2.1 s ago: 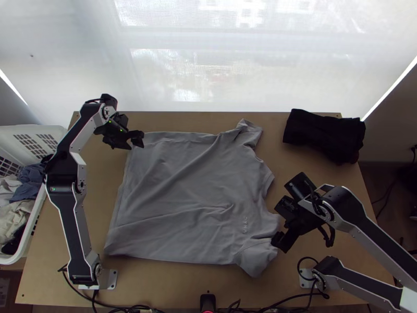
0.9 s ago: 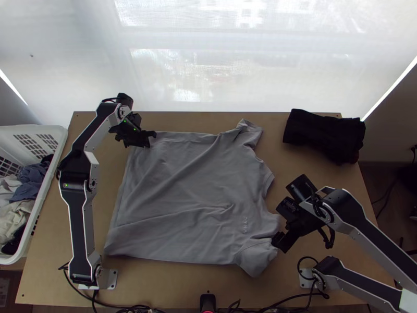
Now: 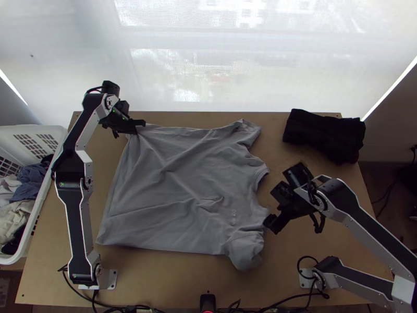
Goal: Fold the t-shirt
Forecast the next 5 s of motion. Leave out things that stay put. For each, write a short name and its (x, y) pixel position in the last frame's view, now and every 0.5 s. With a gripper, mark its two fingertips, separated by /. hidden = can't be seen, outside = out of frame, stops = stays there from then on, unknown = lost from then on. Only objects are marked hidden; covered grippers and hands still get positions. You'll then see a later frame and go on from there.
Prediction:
robot's left gripper: (135, 132)/(135, 132) (133, 133)/(139, 132) (128, 136)/(145, 137) (131, 136)/(148, 137) (137, 138)/(145, 139) (140, 132)/(140, 132) (133, 128)/(133, 128) (131, 130)/(131, 130) (130, 131)/(130, 131) (131, 131)/(131, 131) (122, 121)/(122, 121)
robot's right gripper: (262, 226)/(277, 209) (250, 184)/(267, 170) (248, 191)/(265, 177) (247, 197)/(264, 183) (247, 198)/(264, 184) (246, 195)/(263, 182) (241, 149)/(259, 140) (232, 128)/(247, 121) (228, 127)/(237, 124) (230, 116)/(230, 116) (232, 103)/(232, 103)

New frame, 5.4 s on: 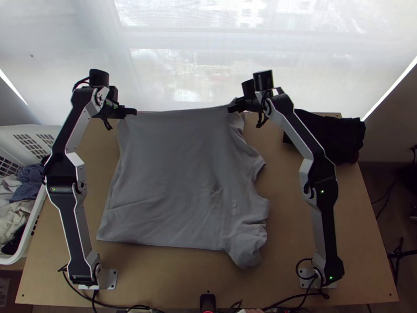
grey t-shirt: (186, 182) (186, 178) (186, 175) (186, 181) (186, 189) (187, 193) stops
robot's left gripper: (122, 115)/(122, 115) (123, 111)/(123, 111) (122, 105)/(122, 105) (121, 118)/(121, 118) (117, 138)/(117, 138) (113, 148)/(113, 148) (116, 161)/(116, 161) (110, 175)/(125, 177) (100, 201)/(120, 205) (97, 225)/(115, 229) (100, 229)/(112, 232)
robot's right gripper: (236, 101)/(236, 100) (237, 99)/(238, 99) (239, 98)/(240, 98) (242, 111)/(242, 111) (249, 137)/(250, 137) (245, 158)/(246, 157) (243, 173)/(243, 173) (235, 191)/(251, 177) (247, 187)/(266, 173) (256, 188)/(277, 173) (261, 193)/(282, 178)

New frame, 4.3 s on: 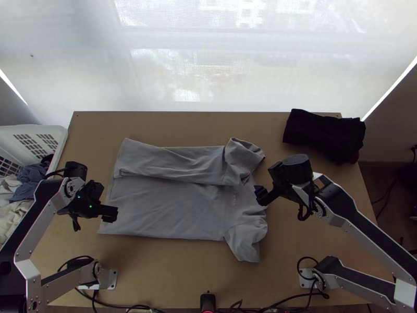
grey t-shirt: (188, 194) (188, 194) (188, 194) (188, 194) (189, 194) (189, 193) (189, 191) (187, 185) (187, 178) (187, 171) (188, 165)
robot's left gripper: (98, 216)/(117, 220) (98, 229)/(113, 232) (107, 228)/(109, 229) (110, 224)/(110, 224) (111, 219)/(111, 219) (111, 217)/(112, 217) (111, 216)/(111, 216) (107, 210)/(107, 210) (102, 189)/(102, 189) (101, 165)/(101, 165) (106, 149)/(106, 149)
robot's right gripper: (252, 187)/(273, 172) (260, 191)/(281, 176) (260, 204)/(279, 188) (261, 257)/(270, 232) (262, 271)/(265, 246) (249, 266)/(252, 244) (245, 247)/(245, 246) (246, 217)/(247, 216) (252, 185)/(252, 185) (252, 158)/(253, 158) (250, 140)/(250, 140)

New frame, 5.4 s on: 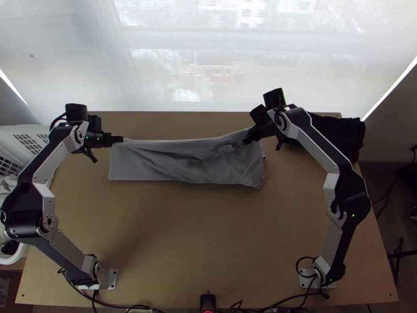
grey t-shirt: (190, 161) (190, 161) (190, 161) (190, 161) (190, 161) (192, 161) (192, 158) (201, 156) (211, 155) (224, 156) (227, 158)
robot's left gripper: (112, 141)/(112, 141) (119, 144)/(123, 143) (109, 156)/(128, 155) (113, 164)/(132, 162) (118, 164)/(135, 162) (133, 164)/(135, 164) (132, 147)/(133, 146) (147, 132)/(148, 132) (179, 130)/(180, 130) (216, 138)/(217, 138) (235, 149)/(236, 149)
robot's right gripper: (250, 133)/(250, 133) (249, 137)/(253, 134) (244, 135)/(262, 125) (223, 161)/(239, 147) (220, 175)/(235, 160) (221, 177)/(236, 163) (223, 179)/(237, 165) (222, 175)/(238, 161) (237, 159)/(256, 145) (255, 163)/(275, 152) (258, 166)/(279, 155)

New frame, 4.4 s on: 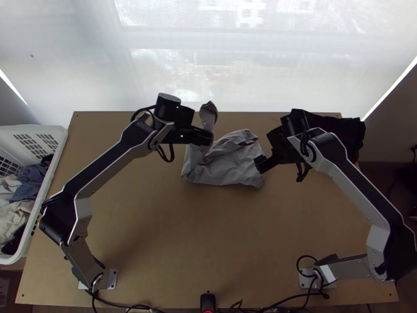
robot's left gripper: (210, 136)/(211, 136) (233, 147)/(234, 147) (234, 153)/(240, 157) (208, 139)/(224, 147) (192, 159)/(207, 167) (188, 163)/(203, 170) (184, 161)/(199, 168) (187, 146)/(203, 153) (189, 148)/(205, 156) stops
robot's right gripper: (253, 163)/(273, 151) (258, 165)/(279, 154) (258, 169)/(279, 158) (255, 169)/(275, 157) (225, 155)/(243, 142) (235, 175)/(252, 164) (247, 177)/(265, 166) (238, 177)/(253, 158) (223, 190)/(232, 168) (219, 186)/(228, 165) (220, 176)/(228, 156)

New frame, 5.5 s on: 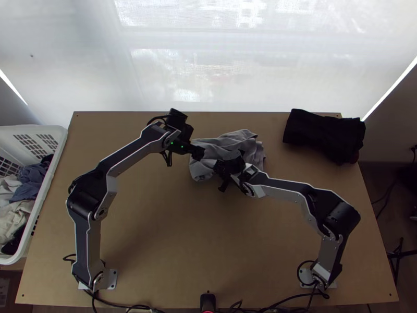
grey t-shirt: (228, 156) (235, 153) (274, 129) (315, 107) (352, 103) (342, 117) (334, 125) (332, 127) stops
robot's left gripper: (187, 149)/(204, 156) (157, 133)/(175, 138) (110, 140)/(132, 142) (97, 145)/(121, 147) (94, 150)/(117, 151) (90, 152)/(113, 152) (87, 153)/(110, 152) (87, 152)/(110, 151) (88, 155)/(111, 154) (88, 159)/(111, 158) (87, 158)/(110, 157)
robot's right gripper: (223, 163)/(224, 161) (231, 142)/(233, 140) (265, 119)/(268, 117) (321, 91)/(326, 90) (367, 84)/(371, 83) (349, 102)/(352, 101) (326, 116)/(328, 115) (317, 132)/(338, 127) (325, 109)/(349, 106) (309, 120)/(330, 119) (310, 131)/(331, 131)

